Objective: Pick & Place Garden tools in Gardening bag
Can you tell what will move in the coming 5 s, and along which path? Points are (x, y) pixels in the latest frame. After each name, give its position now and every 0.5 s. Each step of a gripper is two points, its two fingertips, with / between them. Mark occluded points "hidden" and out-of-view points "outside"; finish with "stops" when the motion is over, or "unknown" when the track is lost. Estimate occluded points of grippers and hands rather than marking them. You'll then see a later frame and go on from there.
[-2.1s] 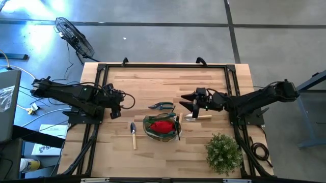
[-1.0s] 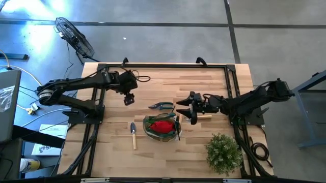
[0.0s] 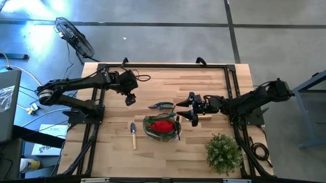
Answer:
robot's left gripper: (133, 89)/(135, 97) (133, 89)/(136, 96) (135, 88)/(138, 95) (146, 92)/(147, 99) (155, 93)/(156, 100) (159, 94)/(160, 101) (160, 94)/(160, 102) (159, 99)/(159, 107) (158, 101)/(158, 109) (159, 102)/(159, 110) (163, 104)/(163, 112)
robot's right gripper: (177, 112)/(176, 105) (177, 112)/(176, 105) (177, 112)/(176, 105) (177, 114)/(176, 107) (178, 117)/(177, 109) (180, 122)/(178, 113) stops

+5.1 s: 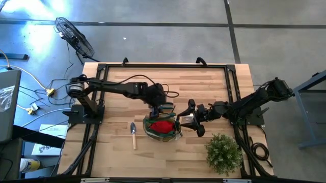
robot's left gripper: (164, 104)/(163, 112) (165, 104)/(165, 112) (165, 104)/(165, 112) (165, 104)/(164, 112) (166, 104)/(165, 111) (166, 103)/(166, 111) (165, 101)/(166, 109) (164, 98)/(165, 105) (165, 97)/(167, 105) (171, 98)/(173, 106) (170, 97)/(171, 104)
robot's right gripper: (180, 124)/(178, 116) (180, 124)/(178, 116) (180, 124)/(178, 116) (180, 125)/(178, 116) (180, 125)/(178, 116) (182, 128)/(179, 120) (182, 122)/(181, 113) (197, 105)/(197, 96) (227, 104)/(223, 96) (228, 108)/(224, 99) (226, 108)/(223, 99)

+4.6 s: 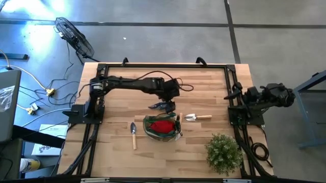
teal pruning shears: (162, 106) (162, 106) (162, 106) (162, 106) (162, 106) (162, 106) (161, 106) (162, 106) (164, 105) (167, 100) (167, 96)
robot's left gripper: (172, 98)/(174, 106) (170, 96)/(172, 104) (169, 97)/(170, 104) (170, 98)/(171, 105) (169, 97)/(171, 104) (168, 101)/(170, 108) (168, 101)/(169, 108) (168, 104)/(168, 105) (169, 103)/(169, 104) (174, 94)/(175, 96) (178, 88)/(178, 90)

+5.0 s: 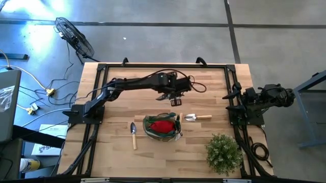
teal pruning shears: (167, 96) (167, 95) (163, 100) (154, 109) (137, 127) (114, 152) (101, 164) (108, 151) (115, 139) (120, 136) (127, 132)
robot's left gripper: (178, 88)/(178, 90) (179, 90)/(179, 91) (174, 92)/(174, 94) (159, 101)/(159, 103) (144, 118)/(144, 120) (123, 139)/(123, 142) (103, 160)/(103, 163) (107, 146)/(107, 148) (120, 134)/(120, 136) (124, 130)/(124, 132) (134, 127)/(133, 129)
robot's right gripper: (225, 108)/(222, 99) (224, 104)/(222, 95) (221, 110)/(218, 101) (209, 119)/(205, 111) (201, 128)/(196, 120) (195, 139)/(191, 130) (192, 151)/(188, 142) (196, 160)/(191, 151) (194, 159)/(190, 149) (196, 160)/(192, 151) (195, 161)/(191, 152)

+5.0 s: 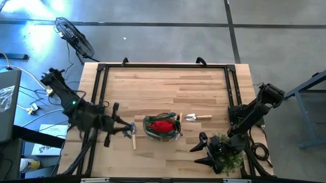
teal pruning shears: (127, 132) (130, 128) (133, 124) (137, 122) (142, 121) (144, 121) (144, 121) (146, 123) (147, 123) (144, 123) (143, 123)
robot's left gripper: (134, 127)/(133, 129) (134, 123)/(134, 124) (137, 118)/(137, 119) (141, 115)/(141, 116) (144, 115)/(144, 116) (145, 114)/(145, 116) (146, 114)/(146, 116) (148, 116)/(148, 118) (149, 118)/(149, 119) (145, 116)/(145, 117) (145, 117)/(145, 119)
robot's right gripper: (195, 161)/(191, 152) (190, 157)/(187, 148) stops

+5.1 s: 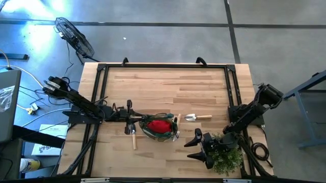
robot's left gripper: (145, 117)/(145, 119) (145, 117)/(145, 121) (145, 116)/(145, 120) (145, 119)/(144, 123) (145, 120)/(144, 124) (142, 121)/(141, 125) (140, 123)/(138, 127) (136, 123)/(135, 127) (133, 127)/(131, 131) (131, 131)/(129, 134) (128, 124)/(127, 128)
robot's right gripper: (188, 156)/(185, 147) (188, 156)/(185, 147) (188, 156)/(185, 147) (188, 156)/(185, 147) (188, 156)/(185, 148) (188, 156)/(185, 148) (188, 156)/(185, 147) (187, 156)/(185, 147) (185, 153)/(183, 144) (179, 148)/(176, 140) (181, 149)/(176, 142)

